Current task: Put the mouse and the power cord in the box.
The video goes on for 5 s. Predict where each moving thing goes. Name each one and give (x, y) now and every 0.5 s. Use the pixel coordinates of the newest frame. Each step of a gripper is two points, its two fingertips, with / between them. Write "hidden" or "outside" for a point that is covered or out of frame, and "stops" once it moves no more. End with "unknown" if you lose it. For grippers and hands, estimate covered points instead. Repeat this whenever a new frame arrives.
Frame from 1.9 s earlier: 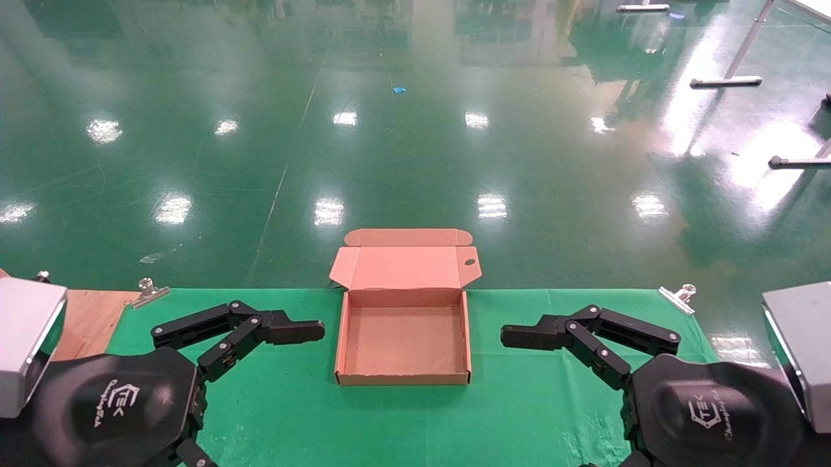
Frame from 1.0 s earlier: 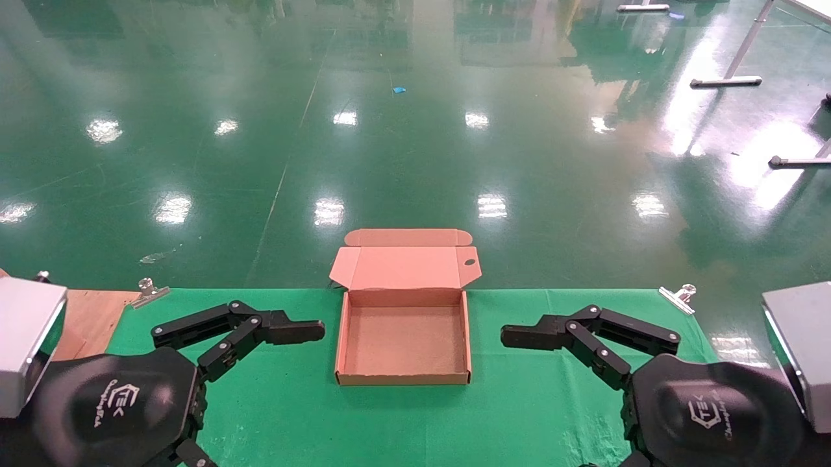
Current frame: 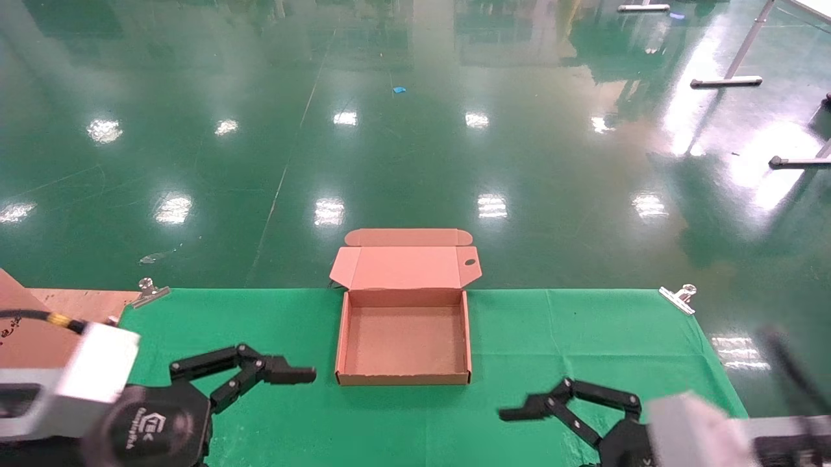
robot's left gripper: outside/(304, 384) outside/(262, 412) outside/(220, 439) outside/(201, 461) outside outside outside outside outside outside (230, 374)/(233, 362)
robot's right gripper: outside/(511, 447) outside/(585, 451) outside/(613, 436) outside/(622, 443) outside/(624, 452) outside/(627, 456) outside/(628, 462) outside outside (618, 465)/(616, 462) (561, 357)/(560, 354)

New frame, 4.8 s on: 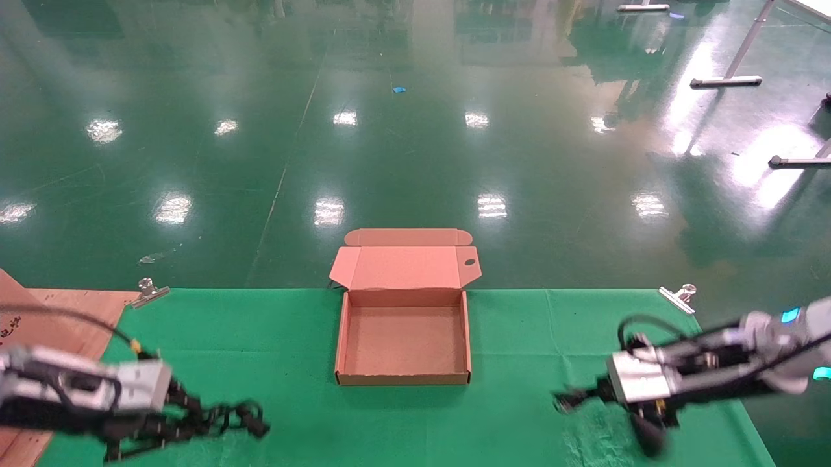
black bundled power cord: (218, 419) (278, 359) (338, 298) (391, 254) (409, 268) (410, 305) (417, 335) stops
black wired mouse: (636, 425) (584, 369) (531, 313) (491, 281) (495, 293) (514, 308) (499, 305) (454, 314) (422, 323) (426, 325) (437, 322)
robot's left gripper: (202, 426)/(206, 414) (283, 310)/(286, 298) (328, 277)/(331, 265) (375, 252)/(377, 243) (405, 298)/(406, 290) (407, 321)/(408, 311) (408, 319)/(410, 301) (365, 296)/(361, 259) (289, 307)/(278, 258) (279, 308)/(264, 259) (280, 303)/(264, 254)
robot's right gripper: (592, 404)/(590, 401) (509, 297)/(508, 293) (476, 263)/(475, 260) (490, 262)/(489, 259) (523, 281)/(522, 277) (524, 291)/(523, 288) (509, 287)/(508, 284) (460, 292)/(459, 289) (418, 313)/(417, 310) (429, 321)/(428, 319) (420, 315)/(419, 312)

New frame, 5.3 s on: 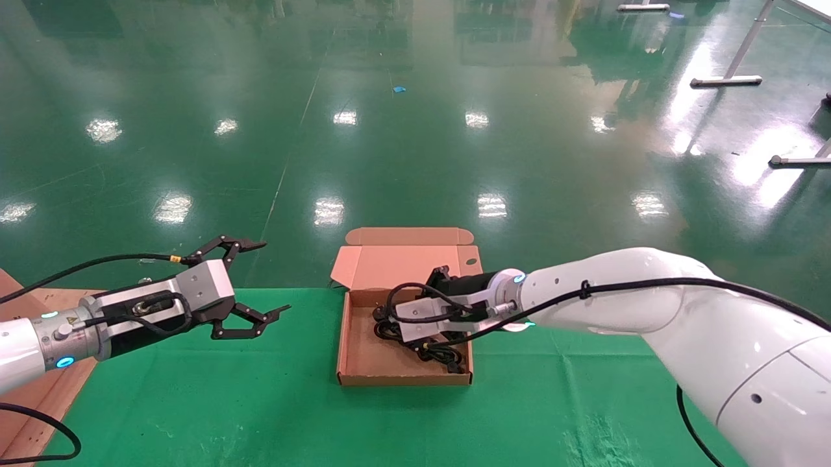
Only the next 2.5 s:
robot's left gripper: (281, 302)/(264, 253) (282, 302)/(266, 253) (301, 298)/(280, 246) (317, 305)/(294, 245) (322, 340)/(304, 265) (313, 429)/(310, 323)
robot's right gripper: (416, 317)/(415, 314) (419, 322)/(415, 309) (412, 359)/(411, 322) (409, 383)/(419, 327) (430, 397)/(446, 327) (485, 455)/(491, 351)

